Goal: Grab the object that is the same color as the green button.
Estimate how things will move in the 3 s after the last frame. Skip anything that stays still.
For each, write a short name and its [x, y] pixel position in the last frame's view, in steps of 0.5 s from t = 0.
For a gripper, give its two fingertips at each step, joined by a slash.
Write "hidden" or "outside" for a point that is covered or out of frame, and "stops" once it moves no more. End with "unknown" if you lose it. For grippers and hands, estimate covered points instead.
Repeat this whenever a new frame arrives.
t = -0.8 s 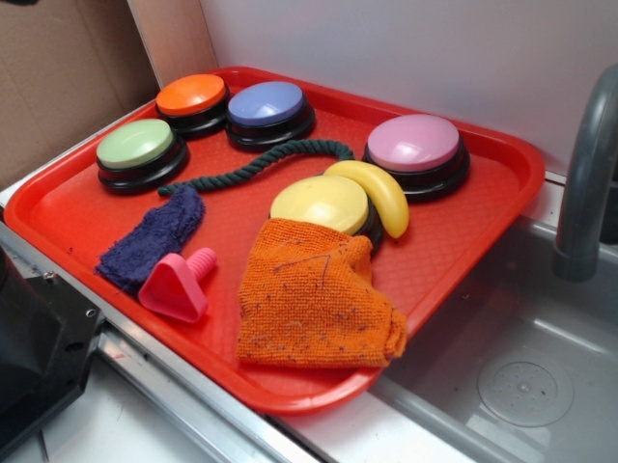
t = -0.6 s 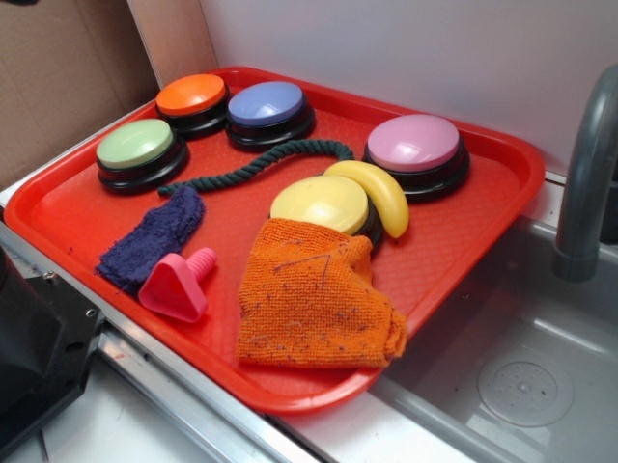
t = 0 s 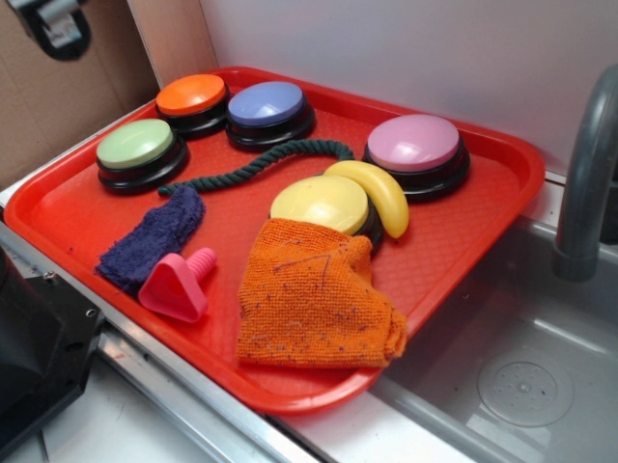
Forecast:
dark green rope: [259, 165] [259, 165] [259, 165] [259, 165] [253, 167] [246, 170] [230, 152]
robot's right gripper: [52, 23]/[80, 48] [146, 71]/[162, 110] [181, 109]/[200, 150] [216, 156]/[233, 195] [239, 174]/[252, 207] [243, 181]/[251, 196] [217, 163]/[226, 172]

